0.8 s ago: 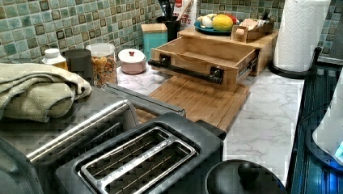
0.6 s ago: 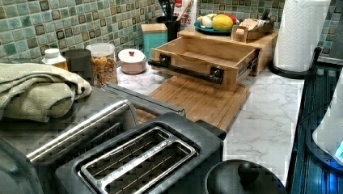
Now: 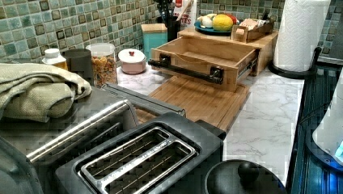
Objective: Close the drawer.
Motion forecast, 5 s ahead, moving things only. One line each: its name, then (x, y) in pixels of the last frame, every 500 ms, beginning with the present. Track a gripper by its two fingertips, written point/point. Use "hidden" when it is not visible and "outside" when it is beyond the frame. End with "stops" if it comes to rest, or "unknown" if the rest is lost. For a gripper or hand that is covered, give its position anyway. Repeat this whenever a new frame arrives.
wooden drawer with black handle: (204, 60) (204, 60) (204, 60) (204, 60) (204, 60) (206, 59) (213, 54) (223, 49) stops
black robot gripper: (166, 23)/(169, 23) (159, 41)/(162, 40) (159, 60)/(163, 59) (168, 79)/(172, 78) (172, 81)/(176, 80) (176, 78)/(180, 76) (186, 71)/(190, 70) (201, 62)/(205, 61) (204, 60)/(207, 59) stops

